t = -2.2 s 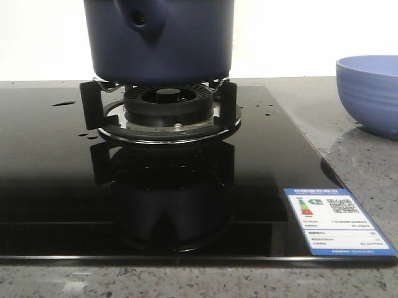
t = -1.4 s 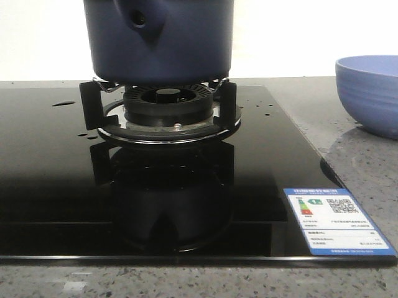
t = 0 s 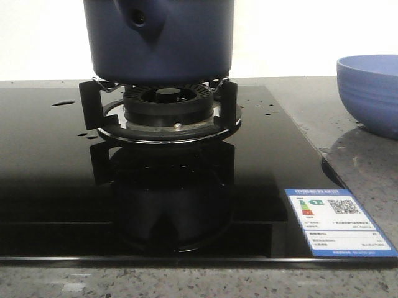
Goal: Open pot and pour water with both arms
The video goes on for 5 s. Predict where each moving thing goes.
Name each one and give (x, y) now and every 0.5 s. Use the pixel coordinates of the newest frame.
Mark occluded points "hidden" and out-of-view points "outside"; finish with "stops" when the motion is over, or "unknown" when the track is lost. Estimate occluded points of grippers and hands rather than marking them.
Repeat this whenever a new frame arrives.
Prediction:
light blue bowl: (373, 95) (373, 95) (373, 95) (373, 95) (373, 95) (373, 95) (373, 95) (373, 95) (372, 86) (367, 42) (364, 16)

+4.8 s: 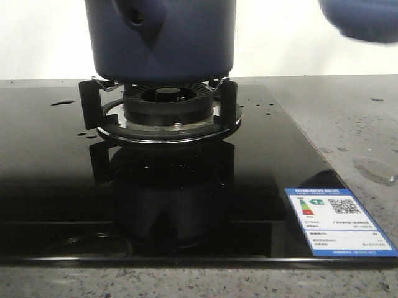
light blue bowl: (364, 16) hidden hidden hidden hidden hidden hidden hidden hidden (366, 40) (366, 81)

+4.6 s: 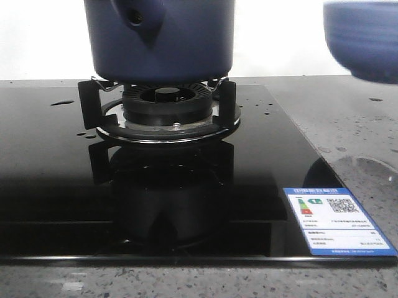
light blue bowl: (366, 40) (366, 91) stops

